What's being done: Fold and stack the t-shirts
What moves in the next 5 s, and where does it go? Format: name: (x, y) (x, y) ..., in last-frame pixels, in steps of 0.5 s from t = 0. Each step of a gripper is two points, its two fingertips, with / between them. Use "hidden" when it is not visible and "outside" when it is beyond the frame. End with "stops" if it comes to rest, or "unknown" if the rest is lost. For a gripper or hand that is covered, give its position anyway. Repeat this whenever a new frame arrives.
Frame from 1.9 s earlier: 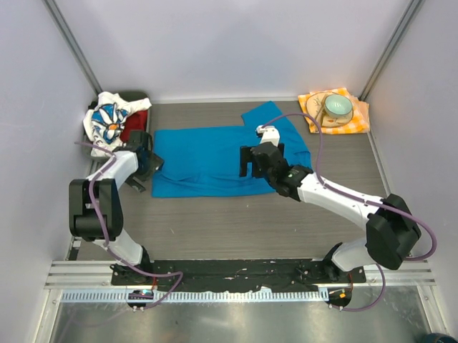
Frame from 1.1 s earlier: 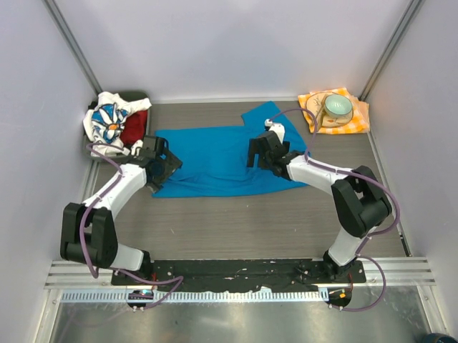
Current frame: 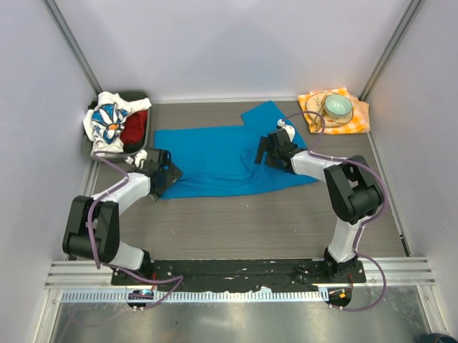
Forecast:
blue t-shirt: (235, 156) (235, 155) (238, 156) (238, 156) (238, 156) (236, 159) (233, 163) (218, 179) stops
robot's left gripper: (161, 193)/(178, 176) (153, 205)/(170, 188) (146, 187)/(163, 168) (132, 181)/(150, 161) (129, 183)/(147, 163) (129, 183)/(147, 163) (126, 184)/(144, 163) (126, 185)/(144, 165) (129, 185)/(148, 165) (133, 183)/(152, 165) (138, 185)/(157, 167)
robot's right gripper: (259, 160)/(280, 164) (264, 151)/(284, 158) (243, 153)/(266, 156) (171, 196)/(190, 191) (167, 194)/(186, 189) (165, 195)/(183, 190) (158, 220)/(175, 209) (156, 239)/(174, 222) (224, 154)/(249, 150) (270, 156)/(293, 160) (271, 175)/(293, 181)

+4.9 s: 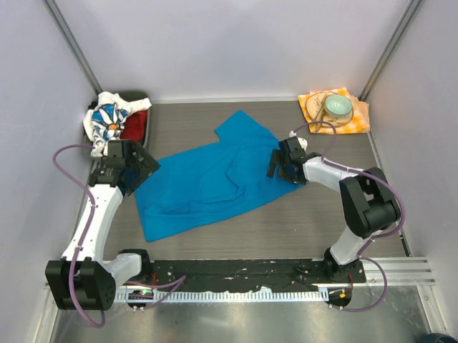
robot's left gripper: (138, 184)/(156, 166) (141, 186)/(159, 168) (142, 192)/(161, 175) stops
robot's right gripper: (271, 175)/(293, 180) (281, 185)/(304, 193) (288, 202)/(313, 212) (255, 191)/(271, 194) (234, 192)/(248, 192) (234, 196)/(247, 196) (238, 198)/(248, 197) (242, 201)/(243, 201) (236, 190)/(236, 190) (227, 190)/(250, 188) (260, 174)/(285, 176)

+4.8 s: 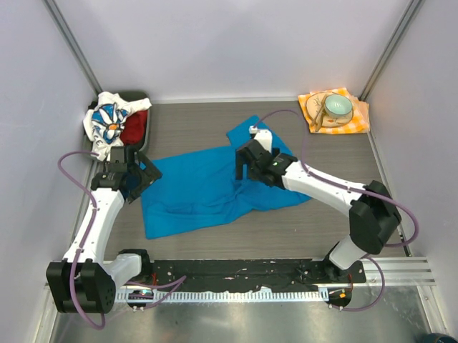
blue t-shirt: (225, 182) (225, 182) (232, 181) (242, 181) stops
robot's left gripper: (139, 193)/(159, 176) (140, 194)/(159, 177) (141, 194)/(160, 177) (145, 195)/(164, 178) (174, 215)/(195, 201) (177, 221)/(198, 209) (165, 235)/(185, 221) (165, 209)/(185, 194) (165, 201)/(186, 186) stops
robot's right gripper: (242, 172)/(267, 171) (270, 187)/(294, 190) (284, 186)/(306, 193) (298, 190)/(321, 200) (282, 159)/(305, 168) (279, 163)/(301, 171) (279, 166)/(302, 173) (256, 192)/(278, 196) (253, 211)/(274, 213) (253, 237)/(274, 235) (249, 218)/(272, 215)

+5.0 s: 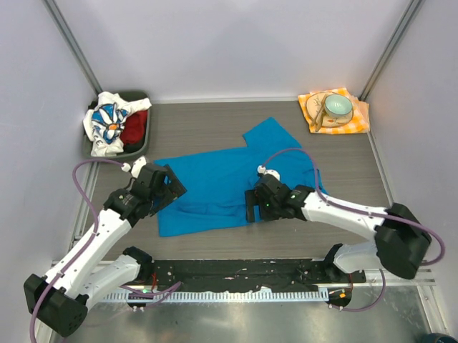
blue t-shirt: (240, 182) (240, 182) (240, 182) (240, 183) (241, 197) (245, 210) stops
robot's left gripper: (163, 203)/(184, 188) (162, 203)/(183, 189) (162, 203)/(183, 189) (160, 203)/(182, 188) (160, 204)/(181, 189) (160, 202)/(182, 188) (167, 175)/(187, 161) (165, 171)/(180, 158) (169, 169)/(181, 159) (170, 169)/(174, 166) (171, 169)/(171, 169)
robot's right gripper: (247, 218)/(271, 215) (241, 213)/(264, 209) (241, 205)/(264, 202) (245, 211)/(268, 207) (240, 241)/(262, 233) (242, 241)/(266, 232) (251, 156)/(276, 159) (259, 158)/(284, 160) (260, 164)/(284, 166) (260, 167)/(284, 169) (282, 153)/(304, 160)

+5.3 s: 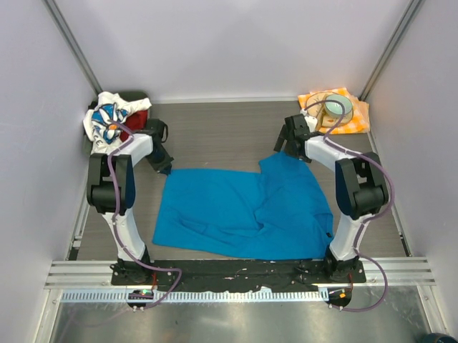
blue t-shirt: (245, 211) (244, 210) (243, 209) (243, 209) (243, 209) (243, 209) (243, 209) (240, 206) (241, 214) (241, 220) (240, 222)
robot's left gripper: (168, 173)/(168, 173) (162, 176)/(162, 176) (160, 176)/(160, 176) (160, 176)/(160, 176) (160, 176)/(160, 176) (160, 176)/(160, 176) (159, 174)/(159, 174) (152, 165)/(152, 165) (148, 189)/(148, 189) (147, 199)/(147, 199) (149, 204)/(149, 204)
robot's right gripper: (281, 150)/(302, 158) (282, 145)/(301, 152) (285, 144)/(303, 151) (288, 143)/(297, 147) (287, 145)/(294, 148) (291, 150)/(292, 150) (294, 152)/(294, 152) (307, 143)/(307, 143) (324, 165)/(324, 165) (319, 195)/(319, 195) (319, 213)/(319, 213)

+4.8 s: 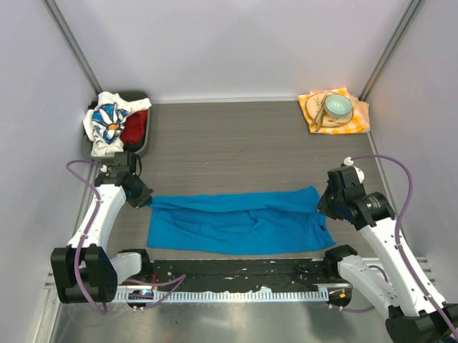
blue t-shirt: (240, 222) (240, 223) (240, 223) (240, 223) (240, 223) (240, 223) (242, 205) (242, 193) (240, 187) (239, 181) (238, 179)
robot's left gripper: (149, 202)/(149, 202) (150, 204)/(150, 204) (149, 206)/(154, 201) (145, 201)/(163, 183) (167, 198)/(187, 185) (167, 206)/(187, 193) (167, 203)/(187, 190) (171, 169)/(189, 155) (164, 165)/(182, 150) (159, 174)/(178, 160) (158, 174)/(178, 160)
robot's right gripper: (318, 208)/(318, 208) (314, 219)/(314, 219) (307, 230)/(313, 233) (290, 203)/(309, 211) (282, 188)/(302, 196) (283, 193)/(303, 200) (281, 176)/(300, 183) (277, 148)/(295, 156) (271, 154)/(291, 159) (274, 168)/(286, 171) (266, 164)/(278, 167)

